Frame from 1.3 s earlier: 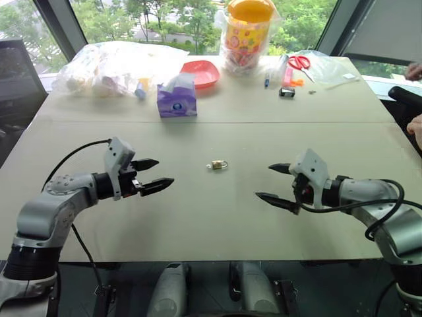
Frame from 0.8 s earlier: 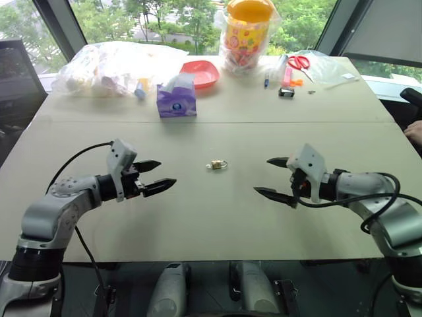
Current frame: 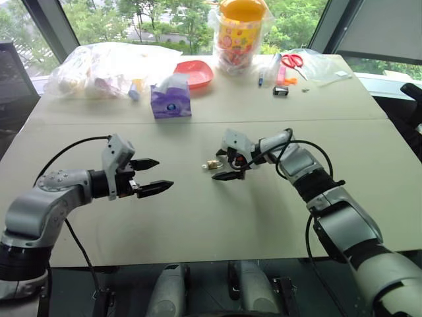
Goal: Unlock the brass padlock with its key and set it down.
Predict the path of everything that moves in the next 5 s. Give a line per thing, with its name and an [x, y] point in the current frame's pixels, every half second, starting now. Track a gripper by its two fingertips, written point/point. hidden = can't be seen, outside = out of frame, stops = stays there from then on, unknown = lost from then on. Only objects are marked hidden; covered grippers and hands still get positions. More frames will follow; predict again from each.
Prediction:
brass padlock: [214, 164] [218, 156] [222, 147] [224, 143] [224, 143] [223, 143] [221, 147] [221, 149] [219, 133] stops
small silver key: [205, 166] [209, 157] [213, 147] [213, 143] [213, 142] [213, 142] [211, 145] [212, 147] [208, 132] stops
left gripper: [160, 162]/[174, 182] [164, 157]/[178, 174] [184, 143]/[195, 156] [203, 136]/[211, 145] [209, 137]/[214, 142] [212, 138]/[214, 141] [213, 142]/[213, 144] [214, 143]/[214, 146] [209, 137]/[214, 144] [212, 128]/[218, 138] [215, 130]/[221, 135]
right gripper: [216, 154]/[212, 177] [216, 151]/[214, 163] [220, 143]/[219, 151] [221, 138]/[220, 148] [221, 137]/[220, 148] [220, 138]/[219, 148] [218, 142]/[217, 152] [218, 145]/[216, 154] [216, 128]/[215, 139] stops

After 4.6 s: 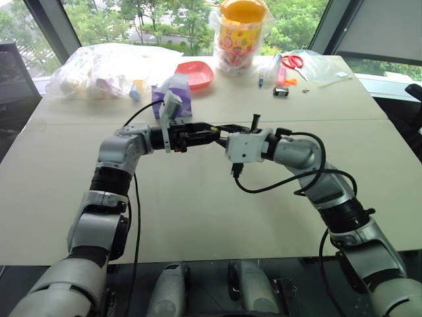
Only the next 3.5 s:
brass padlock: [217, 131] [217, 133] [216, 136] [217, 143] [218, 146] [224, 146] [230, 157] [228, 164]
small silver key: [207, 129] [207, 132] [205, 135] [207, 141] [208, 143] [215, 142] [221, 153] [220, 161]
left gripper: [214, 126]/[220, 136] [215, 131]/[220, 136] [213, 133]/[217, 137] [214, 139]/[217, 144] [215, 141]/[219, 147] [222, 140]/[226, 145] [231, 150]/[236, 153] [233, 155]/[237, 158]
right gripper: [215, 127]/[214, 139] [217, 129]/[216, 139] [225, 131]/[224, 136] [226, 137]/[225, 140] [224, 144]/[223, 146] [240, 157]/[239, 159] [251, 167]/[250, 169] [251, 170]/[249, 172]

